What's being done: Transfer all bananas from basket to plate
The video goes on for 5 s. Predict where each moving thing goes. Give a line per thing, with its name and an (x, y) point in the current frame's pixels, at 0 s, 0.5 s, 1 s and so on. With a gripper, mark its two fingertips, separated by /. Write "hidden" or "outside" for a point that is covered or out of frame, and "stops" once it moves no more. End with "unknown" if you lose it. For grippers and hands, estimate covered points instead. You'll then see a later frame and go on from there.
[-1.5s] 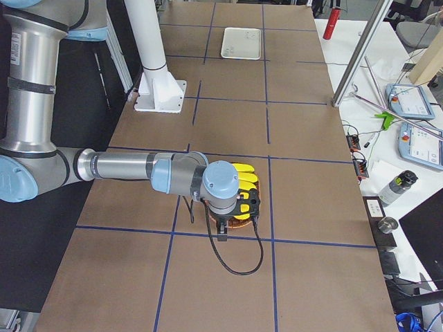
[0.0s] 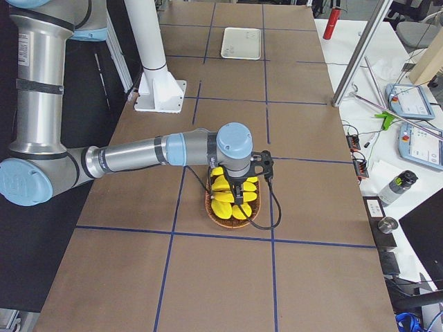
yellow banana: (233, 168) (233, 168) (233, 168) (233, 168) (233, 168) (233, 168) (234, 168) (238, 156) (242, 134) (242, 111) (241, 85)
robot's left gripper: outside outside outside outside outside outside outside outside outside outside/(255, 3) (259, 11)/(262, 11)
robot's right gripper: (236, 174)/(238, 198) (239, 152)/(240, 173) (235, 148)/(236, 167) (228, 152)/(229, 170) (224, 157)/(225, 174) (224, 161)/(224, 175) (224, 166)/(225, 175) (223, 162)/(224, 169) (226, 138)/(227, 146) (235, 100)/(235, 107) (234, 74)/(233, 80)

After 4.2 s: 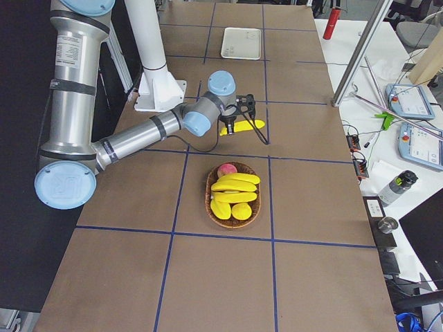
yellow banana: (243, 127) (242, 101) (240, 76) (238, 60) (236, 53) (237, 52) (237, 51) (238, 51) (248, 45) (252, 30) (250, 27)
robot's left gripper: outside (257, 4)/(257, 7) (260, 15)/(264, 14) (258, 26)/(265, 22) (244, 47)/(253, 43) (239, 54)/(247, 50) (239, 56)/(242, 54) (242, 56)/(245, 55) (256, 48)/(258, 49) (258, 30)/(259, 32) (251, 26)/(252, 28)
robot's right gripper: (230, 126)/(231, 133) (235, 88)/(235, 95) (230, 67)/(229, 74) (223, 57)/(222, 64) (222, 51)/(221, 58) (221, 50)/(220, 57) (221, 48)/(220, 56) (219, 40)/(219, 58) (221, 40)/(220, 59) (226, 53)/(225, 71) (228, 57)/(226, 75)

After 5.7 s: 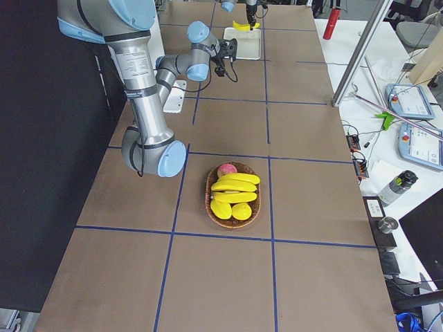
robot's left gripper: (251, 29)/(252, 31) (251, 29)/(253, 33) (252, 26)/(255, 32) (252, 21)/(256, 27) (252, 18)/(255, 23) stops
robot's right gripper: (228, 56)/(226, 74) (228, 57)/(227, 75) (231, 60)/(229, 78) (236, 86)/(235, 102) (231, 121)/(231, 138) (226, 150)/(227, 168) (224, 166)/(224, 183) (223, 172)/(222, 188) (221, 176)/(220, 191) (221, 178)/(221, 190) (223, 180)/(223, 190)

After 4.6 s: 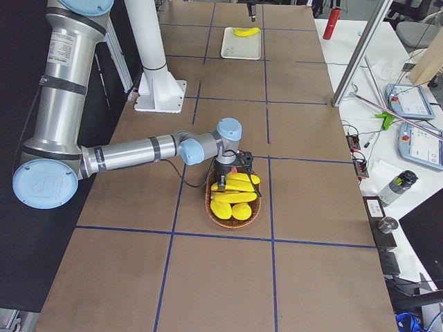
yellow banana: (234, 185) (238, 179) (243, 172) (245, 150) (246, 113) (246, 76) (240, 68) (234, 60) (229, 55) stops
robot's left gripper: (251, 17)/(254, 22) (251, 17)/(254, 22) (251, 17)/(254, 22) (251, 18)/(254, 23) (252, 25)/(255, 29) (246, 38)/(252, 37) (239, 45)/(247, 42) (238, 51)/(245, 48) (234, 56)/(241, 52) (234, 57)/(237, 55) (235, 56)/(237, 55)
robot's right gripper: (222, 178)/(221, 190) (223, 181)/(223, 190) (226, 177)/(226, 183) (235, 150)/(236, 156) (239, 114)/(240, 121) (232, 71)/(232, 78) (221, 54)/(221, 61) (217, 53)/(217, 60) (216, 52)/(216, 58) (216, 51)/(216, 58) (217, 45)/(216, 59)

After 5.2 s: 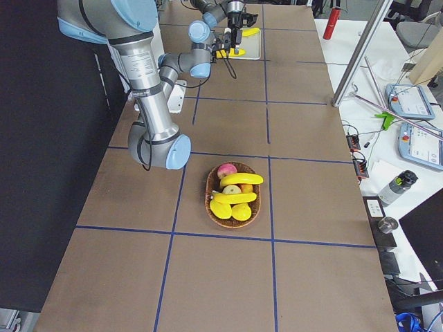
yellow banana: (230, 53) (241, 46) (249, 40) (248, 38) stops
robot's left gripper: (237, 56)/(239, 54) (248, 52)/(250, 51) (257, 37)/(258, 39) (249, 30)/(250, 32) (250, 33)/(251, 36) (252, 36)/(253, 39) (252, 30)/(254, 36) (251, 24)/(253, 29) stops
robot's right gripper: (217, 43)/(216, 60) (217, 39)/(217, 57) (221, 39)/(220, 58) (224, 42)/(223, 61) (225, 44)/(224, 63) (226, 45)/(226, 64) (233, 56)/(231, 74) (239, 99)/(238, 117) (233, 141)/(235, 158) (229, 170)/(229, 190) (226, 184)/(226, 205)

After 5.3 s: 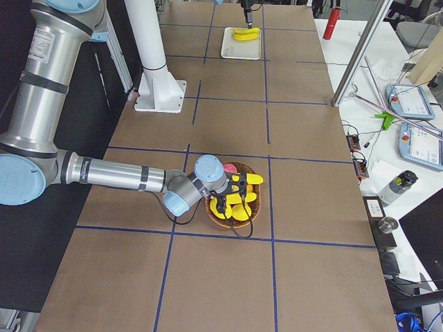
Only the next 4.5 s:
yellow banana: (235, 198) (237, 195) (240, 192) (242, 189) (254, 155) (261, 123) (253, 101) (244, 80) (237, 62) (235, 60)
robot's left gripper: (248, 24)/(251, 29) (248, 24)/(251, 29) (248, 24)/(251, 30) (248, 24)/(251, 30) (249, 25)/(251, 30) (250, 28)/(255, 31) (246, 36)/(252, 36) (243, 44)/(250, 43) (241, 52)/(248, 51) (237, 58)/(244, 57)
robot's right gripper: (226, 187)/(225, 208) (225, 187)/(224, 208) (225, 190)/(224, 203) (228, 184)/(228, 194) (238, 156)/(239, 165) (252, 106)/(252, 115) (242, 83)/(242, 91) (228, 65)/(229, 72) (225, 62)/(225, 69) (223, 60)/(224, 67)

